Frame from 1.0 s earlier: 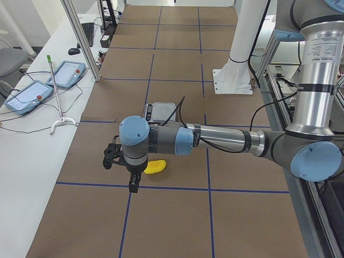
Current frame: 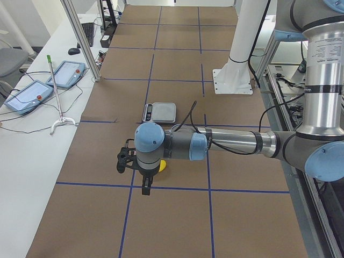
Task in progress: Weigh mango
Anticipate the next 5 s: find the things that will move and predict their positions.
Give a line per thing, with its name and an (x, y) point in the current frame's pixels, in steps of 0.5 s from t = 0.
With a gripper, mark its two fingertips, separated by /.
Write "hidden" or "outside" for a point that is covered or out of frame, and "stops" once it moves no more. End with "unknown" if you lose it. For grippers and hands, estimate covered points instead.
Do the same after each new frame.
yellow mango: (155, 167) (155, 167) (155, 167) (154, 167) (154, 167) (153, 155) (155, 136) (161, 107) hidden hidden hidden
black robot gripper: (146, 195)/(148, 184) (148, 186)/(149, 176) (149, 178)/(150, 167) (151, 174)/(152, 163) (152, 174)/(153, 163) (151, 161)/(152, 151) (153, 142)/(154, 132) (158, 112)/(159, 104) (155, 117)/(155, 108) (151, 121)/(152, 113) (147, 134)/(148, 125)

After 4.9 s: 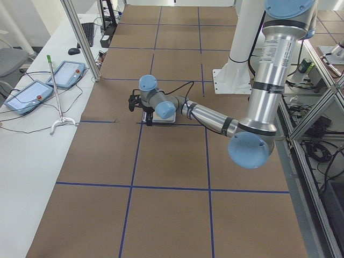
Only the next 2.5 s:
black robot gripper: (149, 125)/(150, 117) (140, 170)/(142, 160) (143, 204)/(145, 193) stops

